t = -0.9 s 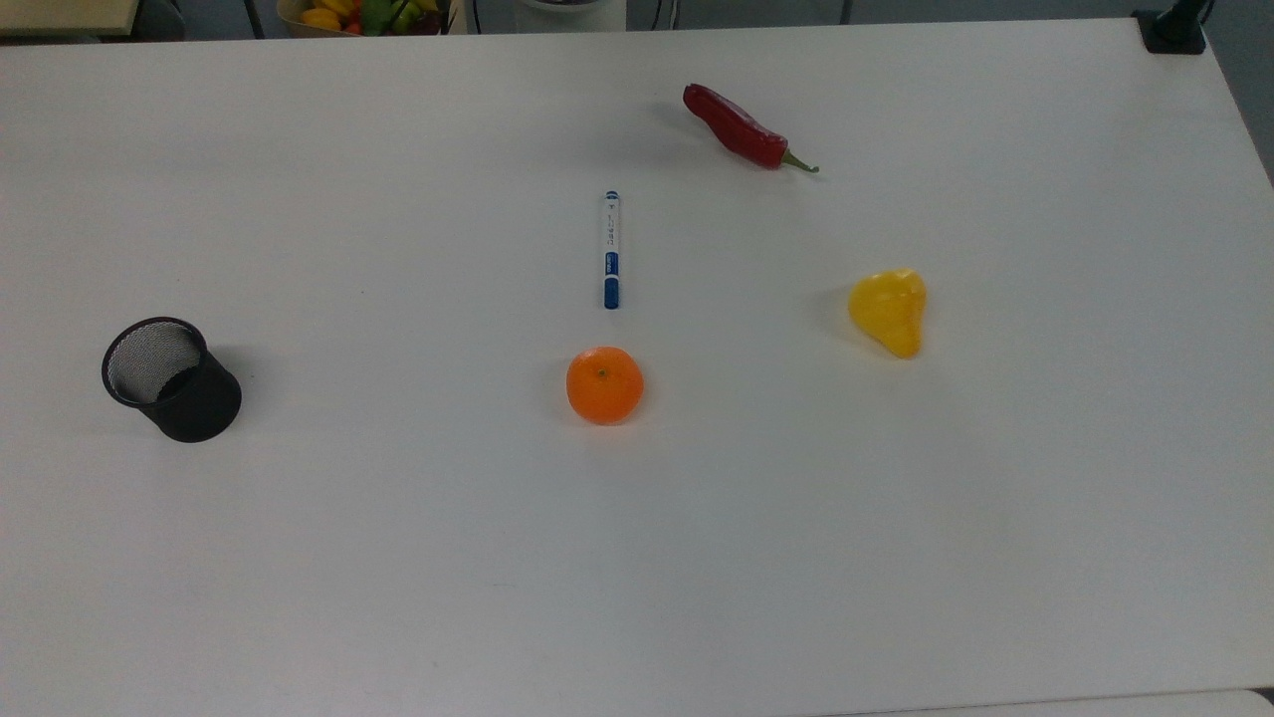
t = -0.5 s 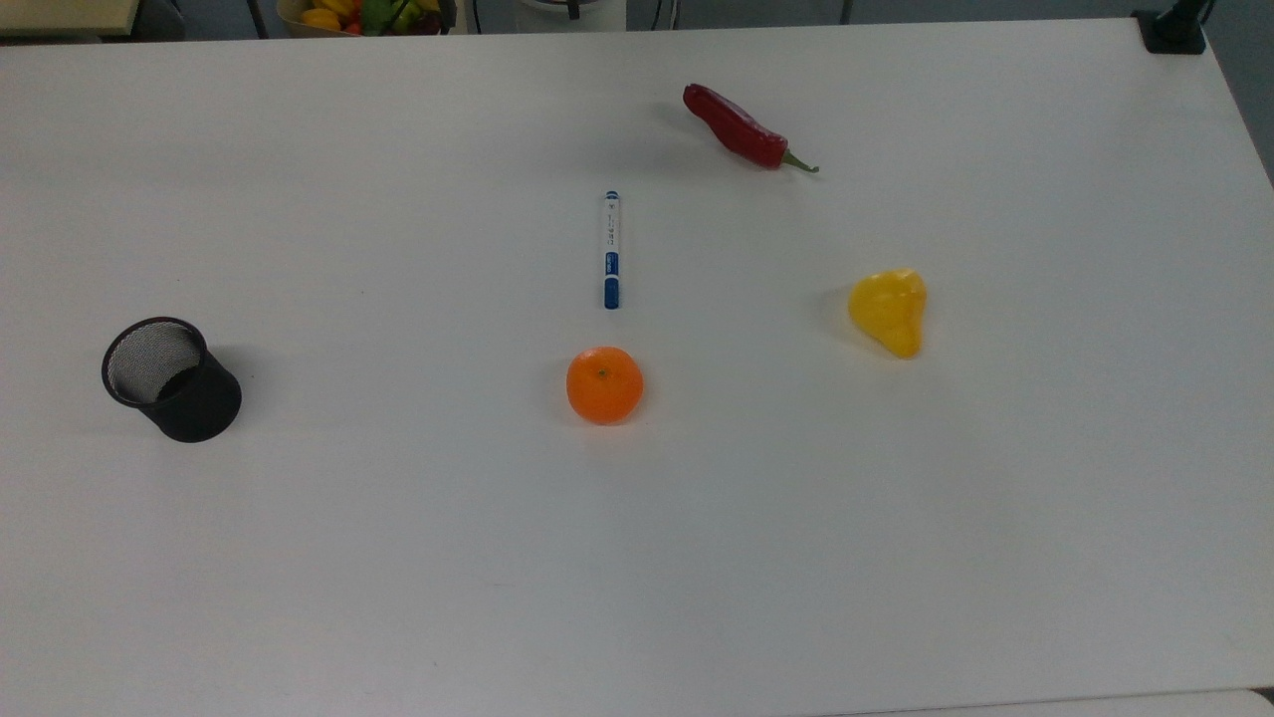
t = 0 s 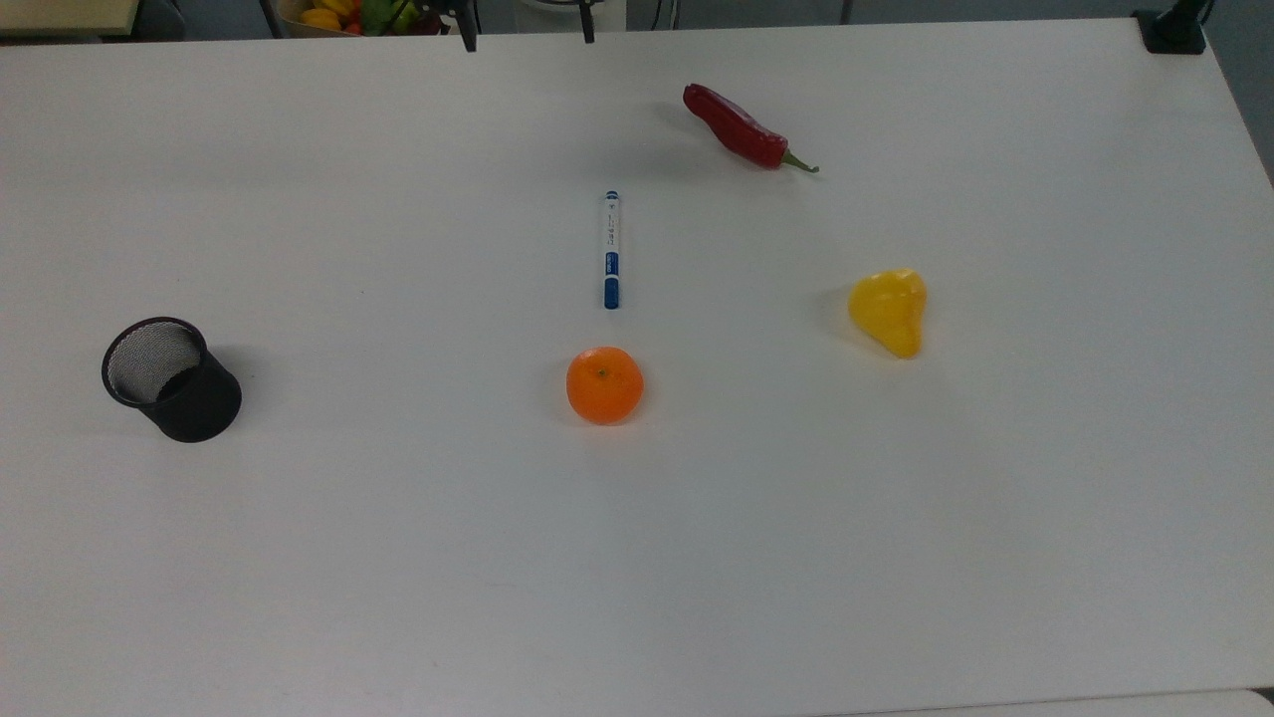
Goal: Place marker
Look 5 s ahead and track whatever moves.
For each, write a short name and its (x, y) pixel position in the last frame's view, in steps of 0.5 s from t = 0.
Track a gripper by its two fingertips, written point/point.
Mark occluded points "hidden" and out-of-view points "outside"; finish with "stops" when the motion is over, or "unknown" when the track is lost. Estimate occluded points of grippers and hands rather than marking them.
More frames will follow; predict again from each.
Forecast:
white marker with blue cap: (611, 251) (611, 251) (611, 251) (611, 251) (611, 251) (611, 251) (611, 251) (609, 251) (602, 249) (590, 225) (532, 177)
gripper: (480, 48)/(586, 38) (549, 121)/(648, 108) (592, 191)/(683, 181) (596, 223)/(677, 217) (599, 252)/(654, 247) (591, 260)/(640, 255) (595, 268)/(629, 265) (602, 268)/(616, 267) (595, 268)/(610, 267) (579, 240)/(594, 240) (532, 187)/(550, 188)

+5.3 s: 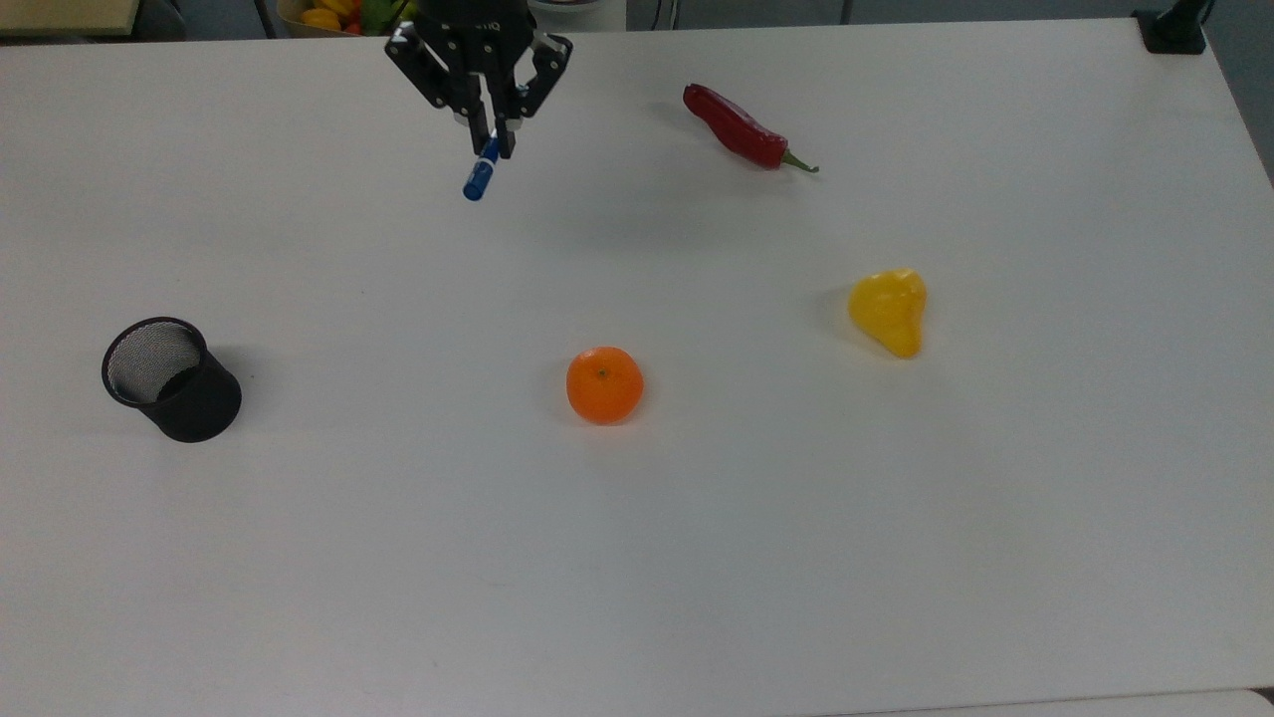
white marker with blue cap: (494, 145) (361, 138) (214, 190) (107, 249) (63, 301) (90, 341) (125, 365) (159, 388) stops
gripper: (485, 147)/(504, 148) (353, 133)/(372, 136) (194, 193)/(212, 199) (69, 250)/(85, 257) (38, 307)/(53, 315) (77, 350)/(91, 358) (90, 361)/(106, 370) (72, 344)/(128, 376) (58, 323)/(138, 367) (125, 229)/(211, 267) (266, 75)/(363, 100)

